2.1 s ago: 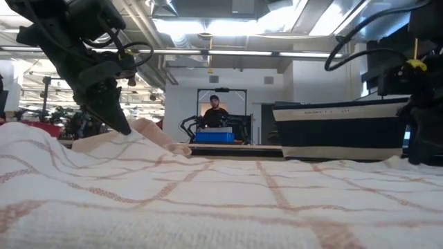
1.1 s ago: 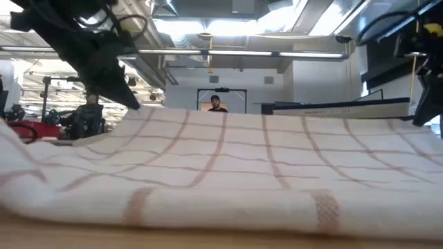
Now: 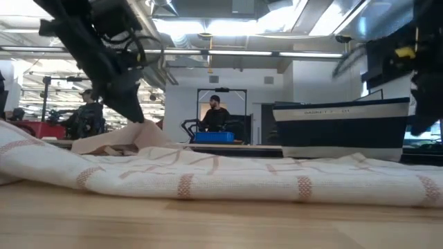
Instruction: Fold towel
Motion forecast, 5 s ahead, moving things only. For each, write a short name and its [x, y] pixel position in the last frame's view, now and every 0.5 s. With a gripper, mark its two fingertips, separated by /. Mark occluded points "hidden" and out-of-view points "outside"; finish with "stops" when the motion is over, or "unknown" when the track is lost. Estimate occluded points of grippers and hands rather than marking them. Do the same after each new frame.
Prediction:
white towel with red checks: [225, 176] [225, 176] [229, 176] [232, 176] [232, 176] [230, 176] [223, 195] [221, 199] stops
robot's left gripper: [136, 120]/[142, 121] [130, 140]/[133, 137] [88, 156]/[88, 153] [20, 135]/outside outside [133, 144]/[132, 143] [53, 165]/[37, 156] [107, 137]/[108, 134] [117, 152]/[115, 149] [120, 153]/[118, 150] [114, 151]/[114, 151]
robot's right gripper: [414, 128]/[414, 125] [379, 138]/[379, 140] [421, 168]/[415, 167] [403, 152]/[399, 151] [393, 147]/[389, 146] [376, 159]/[371, 156] [386, 162]/[377, 162] [348, 134]/[344, 132] [351, 138]/[344, 137] [349, 140]/[343, 135] [367, 150]/[362, 145]

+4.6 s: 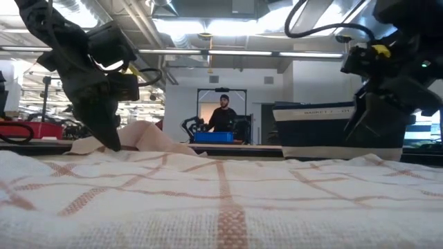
white towel with red checks: [221, 199] [221, 199] [221, 199] [222, 199] [223, 197] [224, 188] [227, 166] [228, 159] [228, 177] [232, 178] [237, 174]
robot's left gripper: [118, 152]/[117, 150] [114, 151]/[114, 151] [114, 151]/[114, 151] [115, 151]/[115, 151] [114, 151]/[114, 151] [118, 114]/[118, 114] [135, 57]/[135, 57] [139, 58]/[139, 58] [132, 121]/[132, 121] [140, 125]/[140, 125] [143, 119]/[143, 119]
robot's right gripper: [345, 137]/[340, 133] [371, 152]/[365, 147] [367, 150]/[362, 145] [377, 159]/[373, 156] [380, 154]/[379, 154] [366, 107]/[366, 107] [379, 62]/[379, 62] [386, 53]/[386, 53] [391, 124]/[391, 124] [393, 127]/[393, 127] [410, 109]/[410, 109]

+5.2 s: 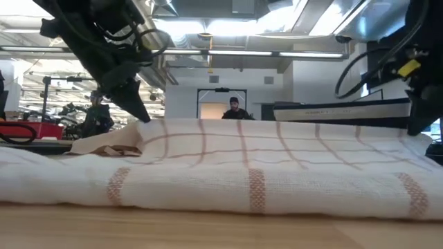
white towel with red checks: [239, 173] [239, 181] [239, 181] [231, 181] [221, 180] [221, 179] stops
robot's left gripper: [146, 121]/[146, 121] [144, 120]/[146, 120] [147, 138]/[146, 134] [100, 171]/[101, 171] [156, 125]/[159, 125] [115, 162]/[119, 166] [148, 125]/[151, 125] [142, 111]/[134, 104] [120, 157]/[104, 158] [107, 173]/[91, 176] [105, 173]/[91, 175]
robot's right gripper: [414, 128]/[414, 128] [408, 127]/[410, 123] [361, 119]/[354, 124] [398, 164]/[385, 163] [386, 135]/[379, 134] [421, 171]/[415, 166] [381, 135]/[375, 133] [350, 100]/[339, 103] [361, 137]/[345, 132] [416, 152]/[386, 145] outside/[411, 169]

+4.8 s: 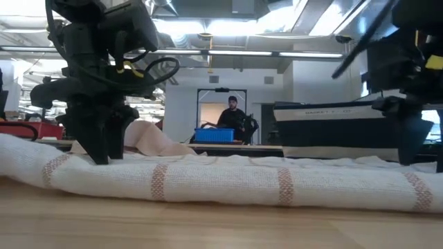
white towel with red checks: [218, 179] [220, 174] [226, 162] [233, 148] [239, 130] [239, 119] [231, 149] [228, 156] [226, 163] stops
robot's left gripper: [106, 172]/[91, 175] [99, 174]/[95, 174] [102, 173]/[98, 174] [102, 147]/[102, 147] [125, 85]/[125, 85] [132, 65]/[132, 65] [39, 155]/[38, 155] [25, 116]/outside [81, 137]/[76, 136] [83, 155]/[76, 156] [94, 153]/[87, 153]
robot's right gripper: [442, 167]/[404, 158] outside/[431, 178] [427, 178]/[425, 177] [404, 144]/[404, 144] [363, 81]/[363, 80] [346, 57]/[345, 56] outside outside [371, 145]/[359, 140] [359, 151]/[348, 146] [356, 150]/[345, 146]

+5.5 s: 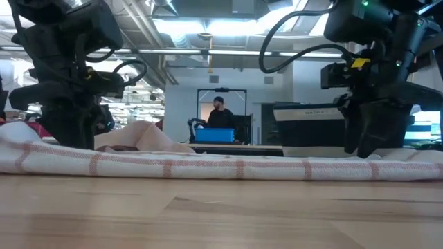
white towel with red checks: [225, 164] [225, 164] [225, 164] [225, 166] [225, 166] [226, 166] [223, 164] [215, 158] [207, 153] [200, 152] [197, 156]
robot's left gripper: [89, 160]/[82, 161] [89, 159]/[82, 160] [87, 159]/[81, 160] [77, 161]/[71, 160] [73, 158]/[72, 158] [78, 150]/[75, 147] [75, 151]/[69, 148] [84, 142]/[84, 141] [92, 137]/[92, 137] [97, 143]/[98, 144] [118, 125]/[118, 124]
robot's right gripper: [358, 150]/[346, 146] [361, 145]/[350, 142] [368, 157]/[362, 156] [365, 156]/[364, 156] [363, 156]/[362, 156] [361, 156]/[361, 155] [360, 155]/[360, 155] [346, 138]/[346, 138] [331, 125]/[331, 125] [314, 130]/[314, 129] [319, 129]/[317, 124]

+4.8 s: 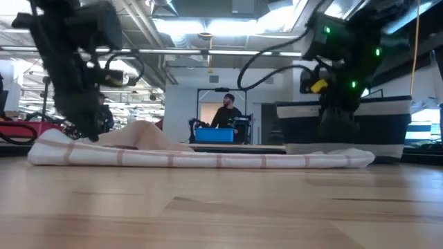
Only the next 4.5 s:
white towel with red checks: [197, 156] [198, 157] [202, 160] [203, 160] [203, 160] [202, 160] [200, 159] [194, 154] [186, 147] [179, 140]
robot's left gripper: [95, 136]/[96, 140] [96, 158]/[91, 159] [91, 130]/[85, 126] [205, 125]/[205, 124] [226, 152]/[228, 153] [224, 157]/[223, 158] [217, 165]/[216, 166] [216, 166]/[216, 168] [218, 154]/[218, 155] [175, 165]/[172, 166]
robot's right gripper: [316, 133]/[316, 125] [319, 153]/[314, 148] [352, 145]/[343, 149] [354, 105]/[355, 113] [357, 144]/[377, 157] [341, 152]/[365, 171] [337, 159]/[346, 166] [305, 123]/[305, 123] [272, 71]/[273, 72] [275, 66]/[275, 66]

